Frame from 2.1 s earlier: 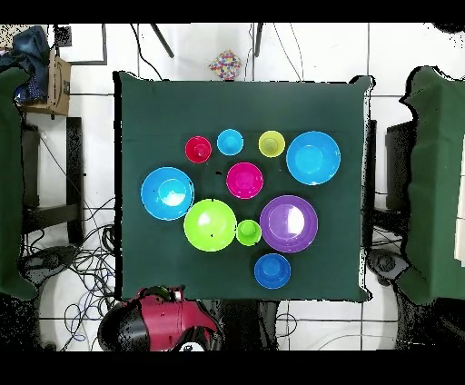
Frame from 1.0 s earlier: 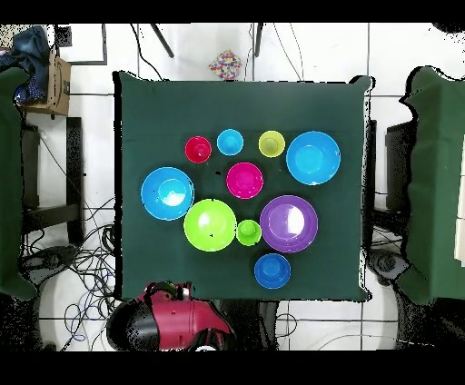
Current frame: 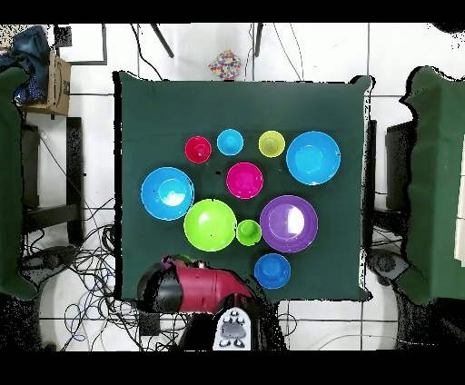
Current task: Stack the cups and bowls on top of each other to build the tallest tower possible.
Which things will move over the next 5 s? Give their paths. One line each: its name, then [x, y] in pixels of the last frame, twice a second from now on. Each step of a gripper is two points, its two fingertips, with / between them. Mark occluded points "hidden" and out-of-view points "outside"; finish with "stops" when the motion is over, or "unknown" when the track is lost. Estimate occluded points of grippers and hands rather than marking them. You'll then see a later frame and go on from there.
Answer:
gripper: [183, 259]/[198, 261] [185, 243]/[199, 244] [179, 247]/[193, 247] [176, 246]/[191, 247] [171, 243]/[186, 243] [165, 246]/[179, 246] stops

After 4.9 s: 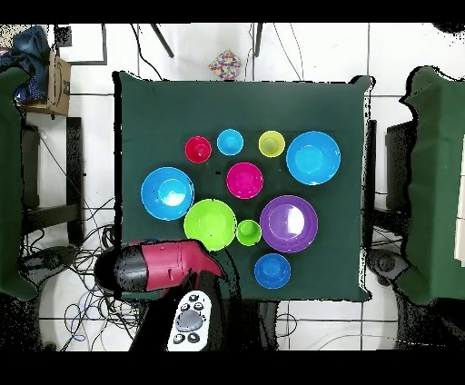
gripper: [164, 248]/[178, 247] [165, 251]/[179, 250] [165, 252]/[180, 252] [165, 251]/[180, 251] [164, 252]/[178, 252] [165, 252]/[179, 252] [169, 252]/[183, 252] [168, 255]/[183, 255] stops

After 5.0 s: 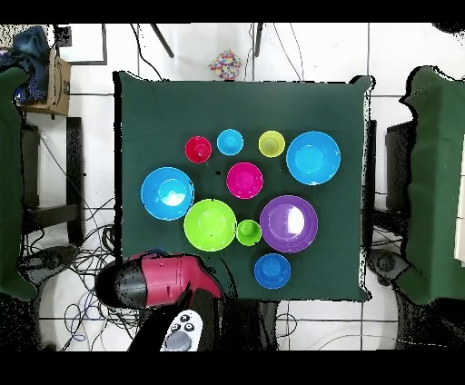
gripper: [171, 256]/[186, 256] [171, 256]/[185, 256] [170, 257]/[184, 256] [169, 257]/[184, 257] [165, 254]/[179, 253] [151, 237]/[164, 234] [154, 223]/[168, 221] [164, 217]/[178, 216] [186, 236]/[201, 238] [173, 258]/[187, 260] [164, 265]/[178, 266]

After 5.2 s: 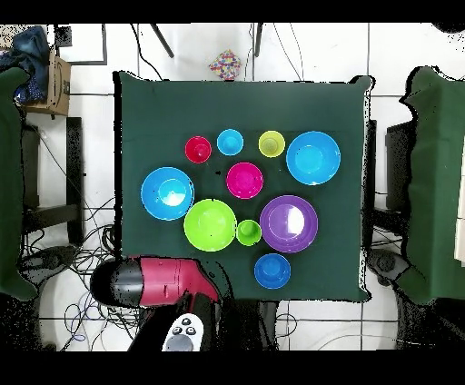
gripper: [162, 266]/[177, 267] [158, 270]/[172, 271] [156, 271]/[171, 272] [158, 267]/[173, 268] [158, 268]/[173, 269] [164, 270]/[179, 271] [177, 272]/[191, 273] [189, 284]/[202, 283] [197, 286]/[210, 283] [192, 284]/[205, 279] [183, 280]/[195, 273]

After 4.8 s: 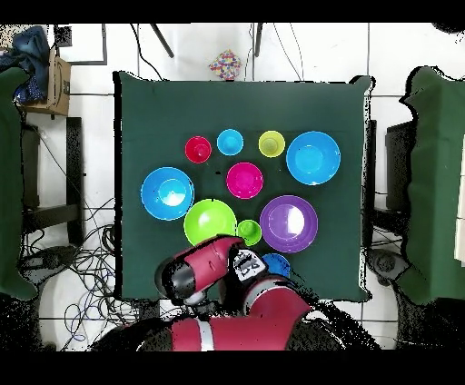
gripper: [189, 284]/[201, 278] [181, 275]/[193, 268] [169, 257]/[177, 246] [162, 242]/[169, 231] [183, 244]/[191, 235] [201, 252]/[210, 244] [206, 262]/[216, 255] [196, 267]/[206, 262] stops

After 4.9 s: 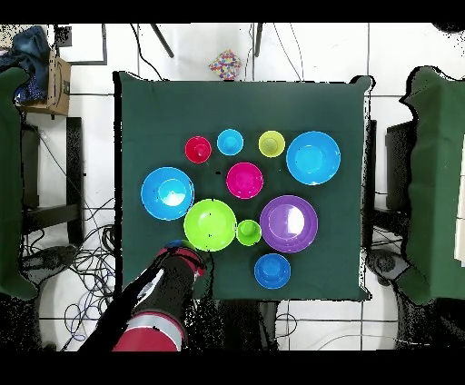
gripper: [194, 266]/[204, 261] [187, 260]/[199, 256] [179, 249]/[192, 249] [170, 254]/[183, 254] [156, 265]/[171, 265] [158, 258]/[174, 259] [177, 229]/[193, 230] [178, 220]/[193, 217] [173, 226]/[186, 221] [172, 238]/[185, 232] [159, 252]/[171, 246]

